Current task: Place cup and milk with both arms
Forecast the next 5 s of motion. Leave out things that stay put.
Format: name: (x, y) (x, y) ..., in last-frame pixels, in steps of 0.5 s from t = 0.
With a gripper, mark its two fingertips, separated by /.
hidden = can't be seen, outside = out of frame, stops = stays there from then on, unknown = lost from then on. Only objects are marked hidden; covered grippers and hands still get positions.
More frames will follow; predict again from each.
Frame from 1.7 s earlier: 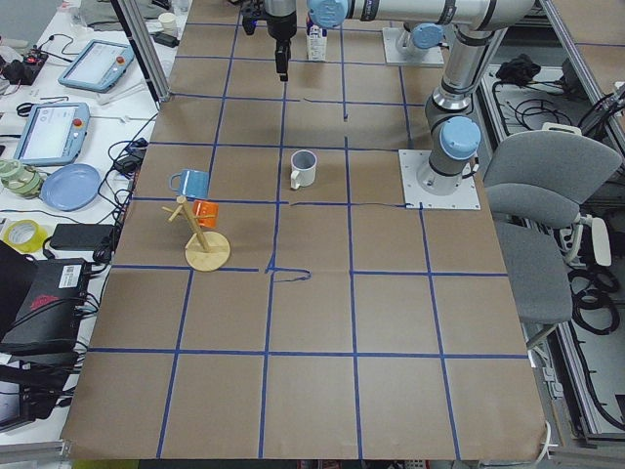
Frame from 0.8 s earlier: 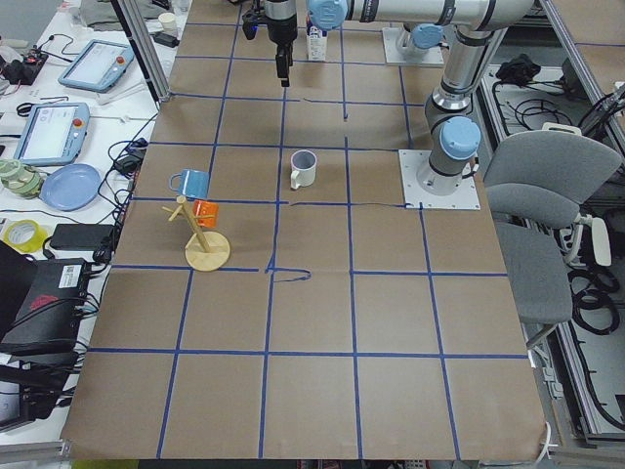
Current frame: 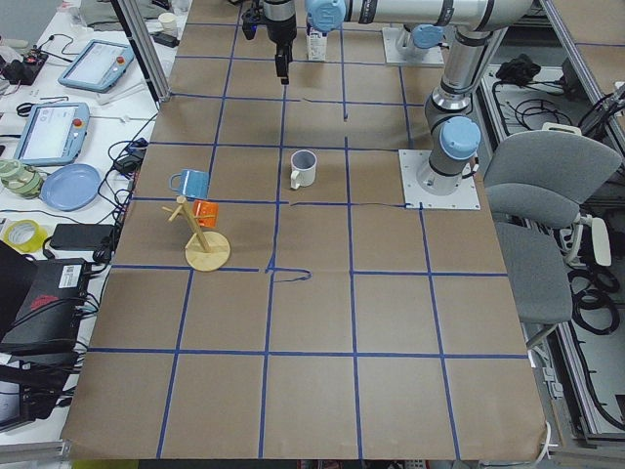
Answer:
robot's left gripper: (286, 84)/(289, 64) (287, 85)/(289, 65) (289, 90)/(292, 69) (290, 110)/(290, 88) (293, 151)/(287, 129) (295, 164)/(288, 142) (298, 174)/(290, 152) (299, 178)/(290, 155) (302, 183)/(292, 162) (309, 188)/(299, 167) (308, 186)/(298, 165)

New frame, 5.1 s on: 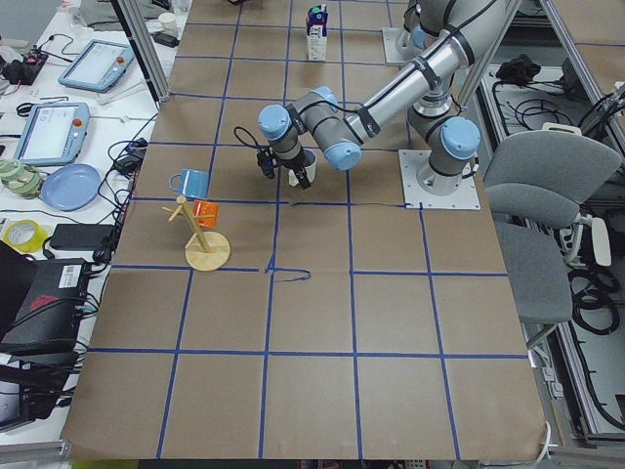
white mug: (304, 169) (301, 170) (297, 170) (289, 164) (265, 134) (259, 103) (262, 93) (268, 90) (273, 88) stops
blue and white milk carton: (316, 34) (316, 34) (316, 34) (316, 34) (316, 34) (316, 34) (316, 34) (316, 34) (313, 34) (298, 33) (283, 33)
robot's left gripper: (308, 185)/(298, 164) (307, 184)/(298, 164) (305, 177)/(303, 172) (298, 169)/(297, 168) (273, 136)/(272, 135) (265, 100)/(264, 99) (267, 87)/(267, 86) (272, 84)/(272, 83) (277, 87)/(276, 87) (278, 87)/(271, 77) (264, 87)/(256, 69)
robot's right gripper: outside outside outside outside outside outside outside (311, 6)/outside (316, 23)/(315, 10) (316, 21)/(315, 16) (297, 9)/(297, 4)

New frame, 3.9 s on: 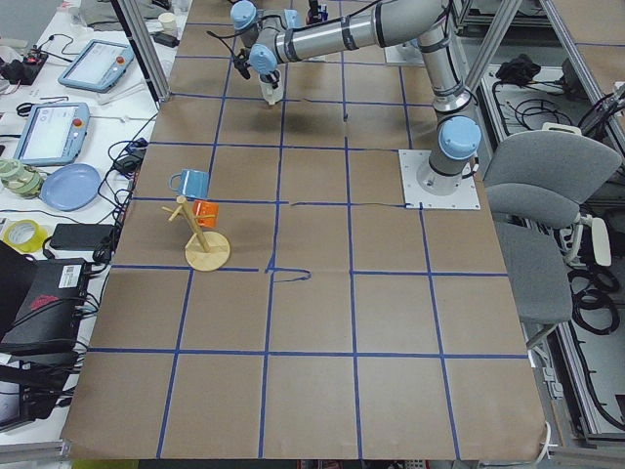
blue and white milk carton: (316, 34) (302, 34) (287, 33) (272, 32) (273, 40) (276, 49) (277, 56) (277, 56) (276, 58) stops
robot's left gripper: (277, 87)/(276, 87) (278, 88)/(273, 81) (269, 86)/(260, 69) (258, 89)/(252, 71) (264, 97)/(256, 78) (275, 103)/(267, 84) (276, 103)/(269, 84) (276, 101)/(269, 83) (276, 99)/(274, 80) (283, 96)/(281, 77) (285, 95)/(284, 76)
robot's right gripper: (315, 21)/(314, 8) (317, 22)/(316, 15) (306, 12)/(305, 7) (272, 18)/(272, 14) (276, 40)/(276, 36) (274, 48)/(274, 43) (276, 53)/(276, 46) (271, 22)/(272, 9) outside outside outside

